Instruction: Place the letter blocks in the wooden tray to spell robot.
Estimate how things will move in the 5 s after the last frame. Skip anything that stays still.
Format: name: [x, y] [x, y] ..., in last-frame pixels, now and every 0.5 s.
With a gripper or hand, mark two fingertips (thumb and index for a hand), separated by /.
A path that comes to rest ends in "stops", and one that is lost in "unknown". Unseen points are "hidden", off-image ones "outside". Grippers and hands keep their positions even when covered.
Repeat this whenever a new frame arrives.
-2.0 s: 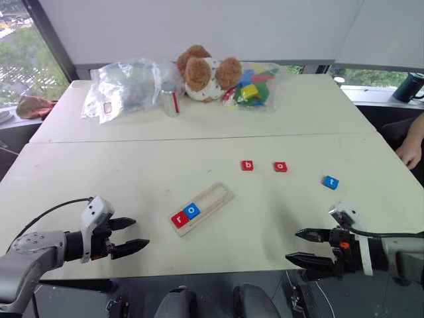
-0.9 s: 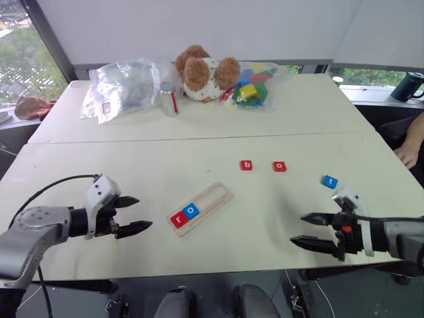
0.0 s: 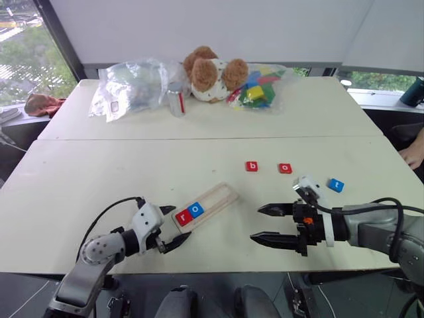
wooden tray: [205, 209] [207, 209] [217, 203] [229, 201] [227, 201] [224, 201] stops
red letter r block: [184, 217] [185, 217] [194, 205] [205, 199] [202, 199] stops
blue letter o block: [195, 210] [198, 210] [208, 202] [219, 199] [217, 199] [213, 199] stops
red letter b block: [251, 167] [251, 167] [252, 167] [252, 167] [249, 166] [247, 164] [246, 164] [272, 154] [293, 177] [293, 192] [295, 193]
red letter o block: [285, 169] [285, 169] [286, 169] [286, 169] [284, 169] hidden [279, 165] hidden [278, 165] stops
blue letter t block: [336, 185] [336, 185] [337, 186] [337, 186] [333, 184] [331, 182] [328, 180] [332, 182] hidden hidden hidden
left gripper: [176, 207]/[192, 232] [184, 207]/[196, 229] [196, 194]/[201, 218] [208, 188]/[209, 213] [190, 176]/[195, 202] [151, 154]/[165, 175] [161, 164]/[176, 187] [180, 172]/[190, 199] [187, 173]/[195, 200] [190, 175]/[197, 201] [182, 175]/[188, 203]
right gripper: [257, 210]/[249, 237] [259, 213]/[251, 238] [272, 211]/[261, 235] [277, 208]/[264, 229] [271, 189]/[256, 207] [260, 152]/[241, 165] [250, 158]/[237, 165] [275, 148]/[266, 156] [299, 171]/[285, 175] [303, 187]/[286, 182] [301, 172]/[282, 190]
human hand: [399, 153]/[404, 165] [401, 158]/[407, 170] [405, 162]/[414, 176] [403, 159]/[410, 173] [395, 152]/[401, 165] [393, 148]/[399, 161] [399, 158]/[408, 173] outside outside [391, 150]/[399, 163] [390, 147]/[397, 159]

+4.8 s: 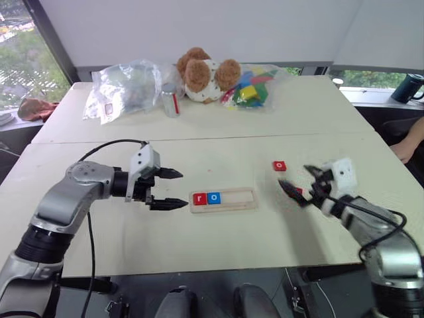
red letter b block: [295, 193] [295, 193] [295, 193] [266, 187] [244, 190] [231, 195] [224, 197] [220, 197] stops
left gripper: [184, 176]/[189, 203] [180, 174]/[186, 201] [180, 176]/[185, 204] [167, 179]/[174, 206] [164, 183]/[171, 210] [165, 186]/[173, 213] [166, 186]/[174, 212] [167, 185]/[175, 211] [167, 184]/[175, 210] [168, 182]/[176, 207] [171, 180]/[179, 206]
right gripper: [304, 166]/[278, 180] [297, 182]/[288, 205] [295, 184]/[288, 207] [268, 180]/[266, 196] [245, 183]/[246, 197] [231, 188]/[233, 202] [224, 189]/[227, 204] [221, 189]/[223, 204] [219, 186]/[220, 206] [219, 181]/[220, 207] [225, 169]/[224, 197]
human hand: [390, 147]/[397, 159] [389, 147]/[396, 158] [397, 157]/[406, 172] outside outside [399, 155]/[407, 169] [393, 148]/[401, 161] [388, 142]/[396, 154] [388, 142]/[396, 154] outside outside

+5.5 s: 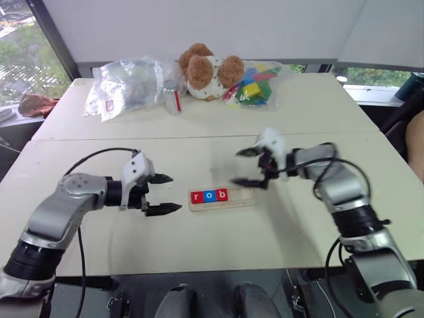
red letter o block: hidden [280, 165] [283, 168] [292, 174] [292, 194] [293, 195] [295, 196] [275, 186] [252, 185] [237, 193] [232, 193]
left gripper: [174, 180]/[182, 206] [186, 168]/[193, 194] [190, 169]/[197, 195] [189, 171]/[197, 197] [195, 170]/[201, 197] [188, 183]/[190, 213] [182, 186]/[184, 218] [175, 182]/[178, 212] stops
right gripper: [235, 154]/[231, 180] [274, 147]/[257, 163] [286, 160]/[272, 170] [295, 168]/[285, 174] [298, 185]/[279, 187] [298, 181]/[288, 198] [296, 185]/[292, 205] [275, 179]/[273, 195] [251, 178]/[251, 192] [234, 185]/[237, 199] [229, 185]/[231, 199]
human hand: outside [388, 144]/[396, 156] [392, 148]/[400, 161] [399, 156]/[407, 169] outside outside outside outside outside outside outside

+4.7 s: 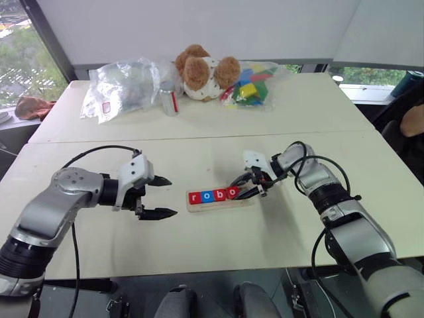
blue letter t block: hidden [329, 180] [329, 180] [333, 182] [329, 180] [327, 179] hidden [283, 186] [282, 190] stops
left gripper: [172, 184]/[178, 213] [172, 183]/[179, 211] [174, 182]/[180, 210] [180, 175]/[187, 203] [194, 171]/[199, 200] [203, 169]/[207, 198] [200, 168]/[205, 197] [198, 168]/[203, 197] [194, 170]/[197, 200] [185, 177]/[188, 207] [180, 182]/[183, 213]
right gripper: [230, 185]/[233, 199] [229, 185]/[231, 199] [223, 183]/[230, 207] [272, 127]/[256, 147] [306, 151]/[289, 165] [326, 166]/[309, 174] [318, 175]/[305, 177] [287, 179]/[273, 184] [282, 172]/[260, 185] [284, 168]/[274, 190] [280, 182]/[286, 207]

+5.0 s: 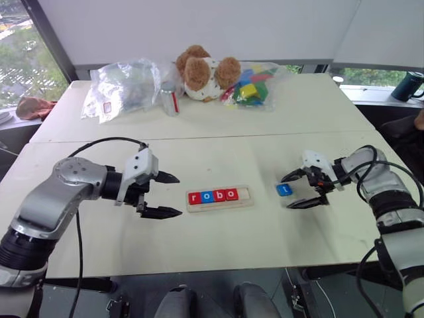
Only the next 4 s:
blue letter t block: [284, 190] [276, 191] [252, 187] [244, 191] [242, 193] stops
right gripper: [280, 182]/[286, 207] [275, 184]/[278, 197] [252, 180]/[255, 194] [243, 184]/[246, 198] [240, 185]/[243, 199] [241, 178]/[244, 195] [242, 168]/[246, 189] [248, 169]/[249, 190] [244, 171]/[246, 192]

